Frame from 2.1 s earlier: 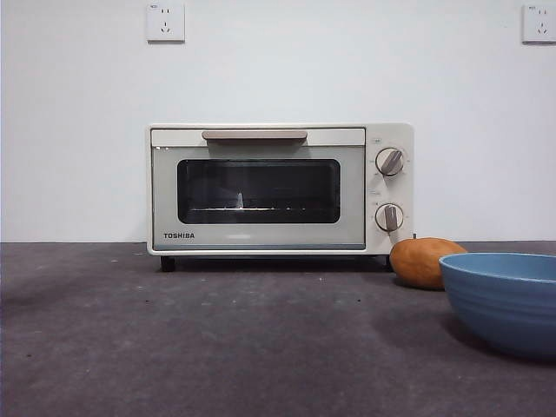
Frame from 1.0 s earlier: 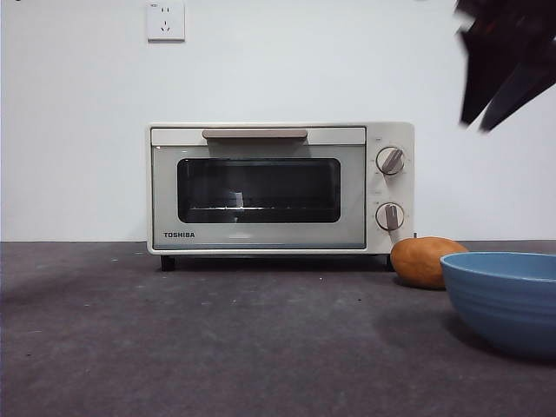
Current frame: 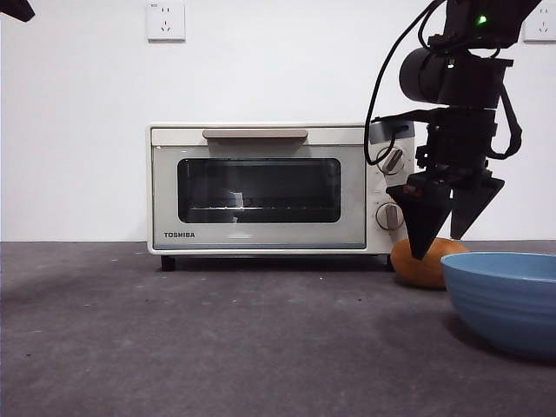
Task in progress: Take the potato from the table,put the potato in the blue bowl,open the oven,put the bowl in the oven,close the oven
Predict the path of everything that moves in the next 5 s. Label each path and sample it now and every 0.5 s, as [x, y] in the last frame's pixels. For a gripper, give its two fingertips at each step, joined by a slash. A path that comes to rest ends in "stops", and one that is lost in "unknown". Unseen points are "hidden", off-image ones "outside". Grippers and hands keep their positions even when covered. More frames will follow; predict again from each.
brown potato: [430, 263] [430, 264] [433, 248] [463, 172] [535, 138] [547, 208] [522, 259] [520, 287] [525, 290] stops
left gripper: [27, 21]/[34, 15] [29, 26]/[36, 20] [28, 28]/[36, 22] [27, 29]/[35, 23] [27, 30]/[35, 23] [26, 30]/[34, 23] [26, 30]/[34, 23] [26, 30]/[34, 23] [26, 30]/[34, 23] [139, 57]/[145, 51] [209, 91]/[214, 86]
right gripper: [418, 259]/[455, 240] [417, 270]/[450, 249] [421, 256]/[450, 237] [442, 175]/[487, 163] [514, 138]/[554, 128] [534, 208]/[554, 193] [492, 251]/[552, 233] [489, 231]/[554, 214] [505, 152]/[554, 141] outside outside

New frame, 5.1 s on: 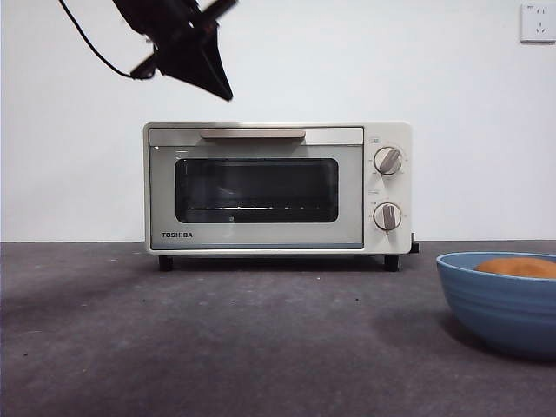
oven door with glass window: [258, 189] [258, 189] [256, 189] [254, 192] [251, 199] [250, 211] [248, 221] [247, 259] stops
left gripper: [228, 101]/[233, 96] [228, 129]/[234, 126] [234, 134]/[239, 131] [251, 147]/[256, 144] [269, 168]/[275, 165] [273, 203]/[280, 200] [267, 235]/[274, 232] [266, 262]/[273, 260] [265, 236]/[272, 234] outside outside

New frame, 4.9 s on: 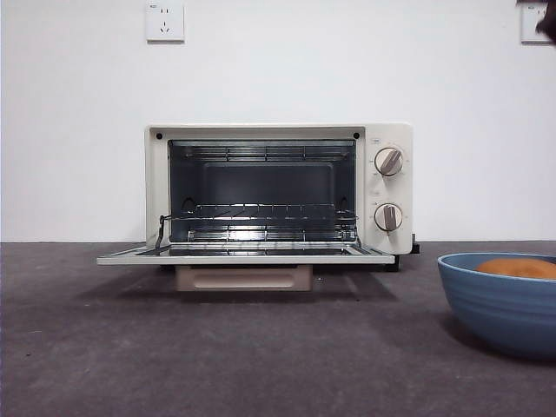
brown potato: [526, 290] [526, 290] [535, 290] [486, 211] hidden [283, 165] [278, 177] [284, 179] hidden hidden hidden
blue bowl: [532, 304] [532, 304] [542, 305] [489, 222] [344, 146] [284, 170] [276, 184] [283, 186] [283, 190] stops
right gripper: outside [554, 256]/[554, 265] [554, 277]/[554, 282] [544, 206]/[550, 211] [396, 139]/[402, 144] [324, 168]/[330, 173] [310, 185]/[316, 190] [315, 187]/[322, 192] [299, 182]/[323, 195] [295, 164]/[324, 182] [298, 117]/[321, 128]

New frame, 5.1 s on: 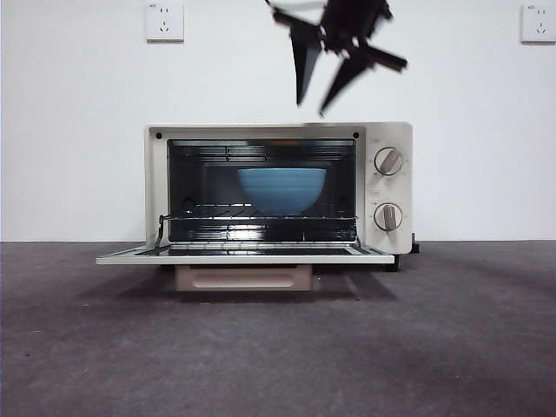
oven door with glass window: [248, 255] [248, 255] [248, 255] [248, 255] [248, 255] [248, 255] [248, 255] [248, 250] [250, 227] [255, 191] [258, 189]
left gripper: outside outside outside outside [71, 205]/[80, 199] [78, 272]/[84, 266] [96, 287]/[101, 282] [108, 277]/[114, 273] [124, 239]/[129, 235] [148, 169]/[152, 165] [154, 134]/[158, 131]

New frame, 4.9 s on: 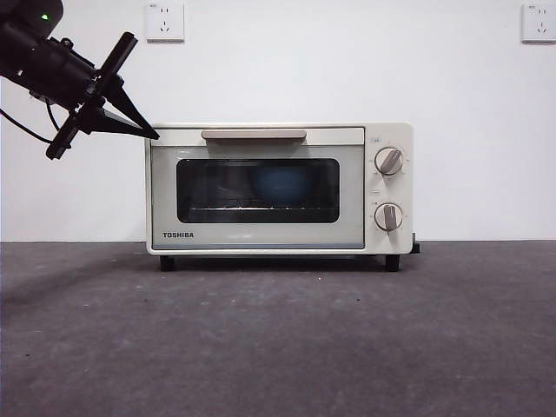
left gripper: [156, 139]/[159, 136] [150, 117]/[155, 114] outside outside outside outside outside outside outside outside outside

